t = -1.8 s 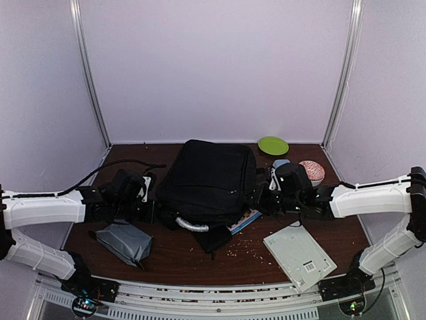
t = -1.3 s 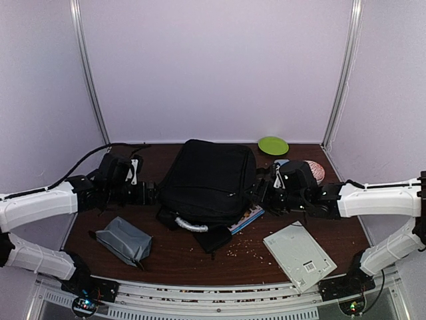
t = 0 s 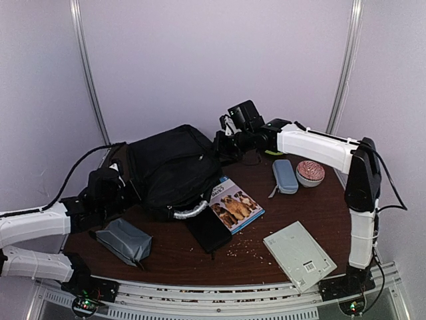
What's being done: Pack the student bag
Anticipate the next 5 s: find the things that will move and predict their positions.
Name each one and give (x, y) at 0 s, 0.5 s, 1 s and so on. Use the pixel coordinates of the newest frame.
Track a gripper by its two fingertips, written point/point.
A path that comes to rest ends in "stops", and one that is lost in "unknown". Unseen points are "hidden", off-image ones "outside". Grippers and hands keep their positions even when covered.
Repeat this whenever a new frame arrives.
black backpack: (174, 171) (190, 181) (199, 179) (203, 179) (205, 180) (202, 180) (199, 180) (196, 180) stops
left gripper: (145, 190)/(143, 187) (168, 192)/(166, 189) (180, 188)/(178, 184) (185, 188)/(184, 185) (188, 190)/(187, 187) (185, 194)/(185, 190) (181, 196)/(181, 192) (171, 202)/(171, 197) (178, 215)/(178, 209) (189, 221)/(189, 215) (190, 219)/(190, 216)
right gripper: (211, 150)/(211, 146) (219, 151)/(219, 143) (227, 177)/(229, 169) (235, 188)/(237, 180) (241, 194)/(243, 187) (238, 197)/(239, 191) (235, 195)/(235, 191) (230, 177)/(231, 173) (228, 173)/(229, 169) stops

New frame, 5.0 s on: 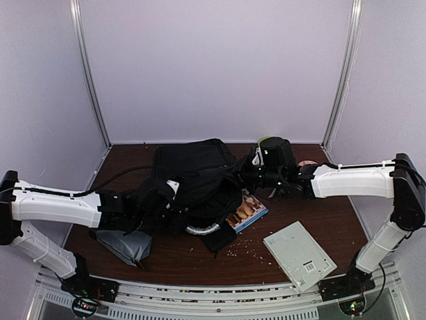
black backpack: (195, 183) (195, 183) (199, 186) (202, 187) (202, 187) (200, 188) (200, 189) (201, 189) (204, 189) (207, 189) (209, 189)
left gripper: (190, 219)/(190, 216) (191, 221)/(191, 217) (185, 220)/(185, 217) (179, 221)/(179, 217) (174, 223)/(174, 220) (181, 225)/(181, 222) (187, 225)/(187, 222) (183, 224)/(183, 220) (168, 218)/(168, 215) (159, 214)/(159, 210) (161, 213)/(161, 207)
right gripper: (228, 175)/(228, 171) (228, 175)/(228, 171) (235, 187)/(236, 183) (242, 194)/(243, 190) (245, 191)/(247, 184) (233, 199)/(236, 189) (222, 210)/(224, 202) (223, 211)/(224, 207) (234, 204)/(235, 200) (242, 199)/(243, 195) (244, 200)/(245, 196)

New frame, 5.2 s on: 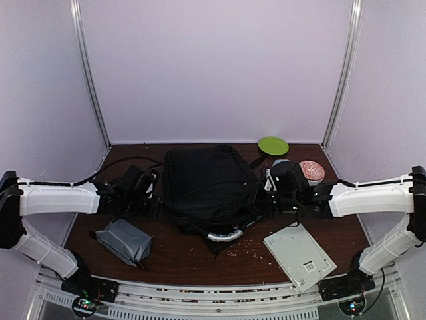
black backpack: (210, 189) (210, 191) (211, 193) (212, 194) (212, 194) (211, 192) (202, 193) (174, 186) (160, 187) stops
left gripper: (162, 212)/(162, 205) (169, 203)/(170, 196) (191, 204)/(193, 199) (203, 212)/(207, 207) (196, 208)/(201, 204) (197, 201)/(202, 197) (192, 186)/(196, 182) (166, 173)/(170, 170) (157, 178)/(162, 175) (169, 183)/(176, 177) (182, 194)/(189, 183)
right gripper: (245, 201)/(246, 197) (245, 196)/(245, 192) (244, 188)/(245, 184) (244, 185)/(244, 181) (247, 179)/(250, 171) (258, 206)/(261, 197) (245, 203)/(246, 198) (217, 172)/(218, 168) (224, 176)/(224, 170) (275, 200)/(275, 192) (299, 217)/(299, 208)

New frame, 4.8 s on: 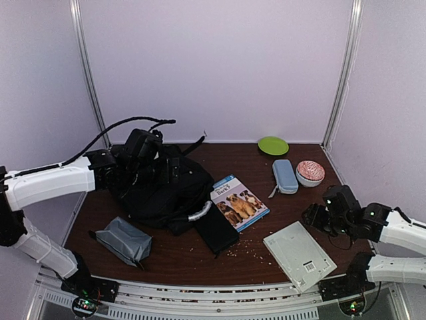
light blue pencil case: (285, 176) (285, 176) hidden (285, 176) (285, 176) (285, 176) (280, 183) (265, 202) (260, 212) (255, 214) (252, 214)
left gripper: (175, 185)/(185, 173) (193, 208)/(196, 197) (187, 211)/(187, 200) (171, 208)/(171, 197) (164, 207)/(164, 196) (161, 207)/(161, 196) (160, 209)/(160, 198) (161, 210)/(162, 200) (164, 212)/(165, 202) stops
right gripper: (303, 221)/(302, 213) (294, 209)/(293, 201) (276, 200)/(272, 190) (276, 202)/(265, 188) (280, 201)/(266, 187) (282, 199)/(267, 187) (276, 203)/(264, 191) (258, 213)/(252, 202) (254, 225)/(253, 213) (249, 229)/(247, 218) (245, 234)/(243, 222)

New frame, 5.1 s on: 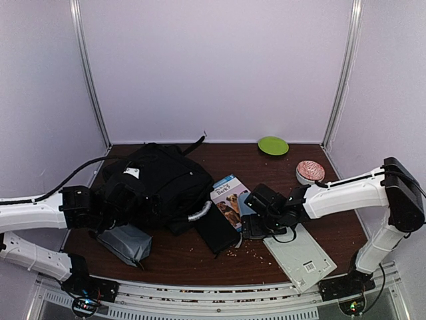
black backpack: (158, 185) (162, 185) (163, 185) (163, 185) (163, 188) (168, 191) (171, 192) (175, 191) (176, 188) (176, 185) (175, 182)
light blue pencil case: (251, 214) (248, 213) (251, 209) (248, 199) (219, 190) (196, 196) (187, 188) (182, 183) hidden hidden hidden
left gripper: (164, 209)/(165, 199) (164, 202)/(168, 191) (176, 210)/(186, 200) (171, 204)/(176, 200) (157, 179)/(161, 176) (161, 171)/(164, 167) (168, 173)/(169, 169) (174, 169)/(175, 165) (177, 164)/(178, 160) (176, 156)/(177, 152) (174, 149)/(174, 145)
right gripper: (244, 236)/(243, 224) (245, 235)/(244, 223) (252, 232)/(251, 221) (252, 223)/(250, 213) (227, 213)/(224, 205) (201, 215)/(198, 207) (187, 205)/(184, 197) (177, 196)/(176, 187) (175, 190)/(175, 180) (178, 186)/(179, 175) (184, 180)/(186, 168)

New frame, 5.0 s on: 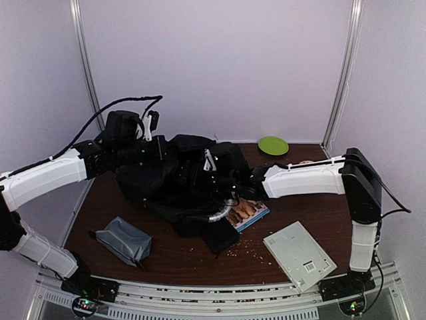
black backpack: (176, 182) (170, 181) (158, 186) (156, 190) (157, 191) (157, 191) (157, 189) (163, 188) (170, 189) (176, 191) (180, 189)
black notebook: (213, 225) (213, 225) (213, 225) (213, 225) (212, 225) (216, 223) (225, 208) (211, 211) (195, 197) (183, 189) hidden
left gripper: (174, 149)/(174, 145) (171, 147)/(171, 143) (149, 155)/(149, 151) (144, 161)/(143, 157) (145, 165)/(144, 161) (146, 166)/(146, 162) (145, 157)/(144, 153) (156, 153)/(156, 149) (164, 155)/(163, 151) (169, 156)/(168, 152) (176, 154)/(175, 150)
right gripper: (182, 179)/(184, 167) (209, 187)/(212, 175) (233, 217)/(233, 207) (229, 232)/(227, 222) (226, 236)/(225, 228) (231, 231)/(230, 225) (244, 215)/(244, 210) (229, 215)/(229, 211) (210, 199)/(211, 194) (199, 192)/(200, 187) (192, 190)/(193, 185)

